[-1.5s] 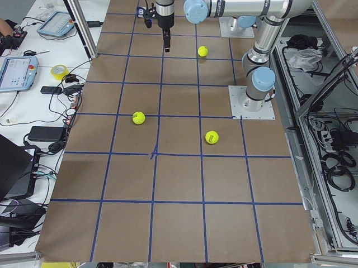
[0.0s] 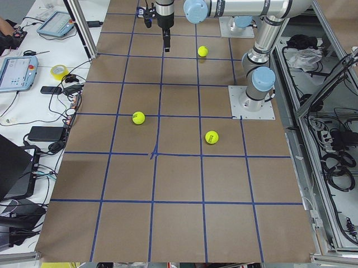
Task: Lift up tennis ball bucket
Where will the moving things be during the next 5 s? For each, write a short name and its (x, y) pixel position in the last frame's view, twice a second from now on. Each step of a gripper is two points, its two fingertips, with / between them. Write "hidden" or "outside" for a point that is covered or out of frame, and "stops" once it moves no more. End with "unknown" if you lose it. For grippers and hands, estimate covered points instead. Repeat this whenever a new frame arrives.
white and blue tennis ball can: (152, 12) (152, 12) (152, 12) (152, 12) (152, 12) (152, 12) (152, 12) (152, 12) (152, 12) (152, 12) (151, 21)
robot's right gripper: outside outside (147, 7)/outside (146, 11)/(149, 5) (148, 15)/(150, 9) (149, 17)/(150, 11) (149, 19)/(151, 12) (149, 19)/(151, 13) (149, 19)/(151, 13) (149, 18)/(150, 13) (146, 18)/(146, 12)

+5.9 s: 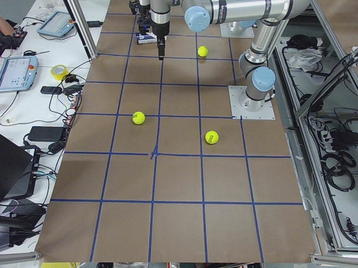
white and blue tennis ball can: (151, 37) (152, 40) (154, 42) (154, 44) (154, 44) (154, 44) (153, 44) (153, 47) (155, 53) (157, 59) (158, 61)
robot's right gripper: (148, 32)/(145, 27) (151, 39)/(147, 33) (153, 45)/(150, 39) (155, 48)/(151, 42) (155, 49)/(151, 44) (155, 50)/(152, 45) (155, 50)/(152, 46) (153, 52)/(150, 49) (157, 59)/(152, 56) (162, 63)/(155, 61) (163, 64)/(157, 64)

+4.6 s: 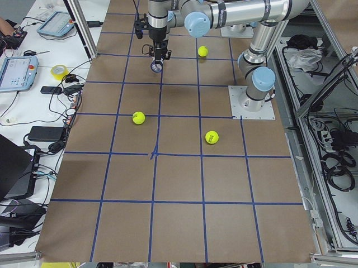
robot's left gripper: (157, 64)/(156, 51) (157, 64)/(155, 52) (157, 65)/(155, 52) (157, 65)/(156, 52) (157, 66)/(156, 53) (157, 67)/(155, 53) (153, 72)/(152, 58) (152, 72)/(151, 57) (155, 75)/(154, 61) (158, 76)/(156, 63) (159, 76)/(158, 62)
robot's right gripper: (162, 63)/(156, 62) (163, 65)/(157, 64) (165, 65)/(154, 63) (166, 64)/(153, 62) (164, 56)/(151, 53) (162, 36)/(149, 32) (164, 11)/(153, 5) outside outside outside outside

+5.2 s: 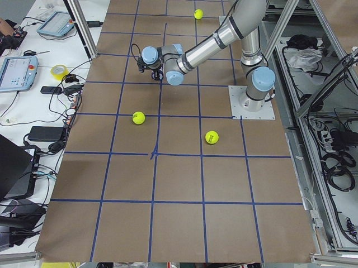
white and blue tennis ball can: (159, 65) (159, 65) (157, 65) (151, 65) (145, 66) (142, 64) stops
robot's left gripper: (159, 76)/(158, 62) (159, 74)/(158, 64) (157, 69)/(157, 68) (149, 62)/(149, 62) (144, 58)/(144, 58) (141, 53)/(141, 53) (142, 51)/(142, 51) (143, 52)/(143, 51) (141, 49)/(142, 40) (141, 42)/(141, 31) (143, 46)/(143, 35)

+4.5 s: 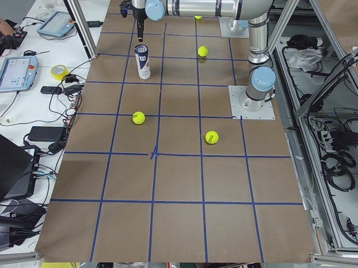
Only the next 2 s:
robot's left gripper: (141, 42)/(141, 31) (143, 46)/(143, 35) (151, 50)/(150, 38) (156, 51)/(155, 39) (157, 51)/(157, 40)

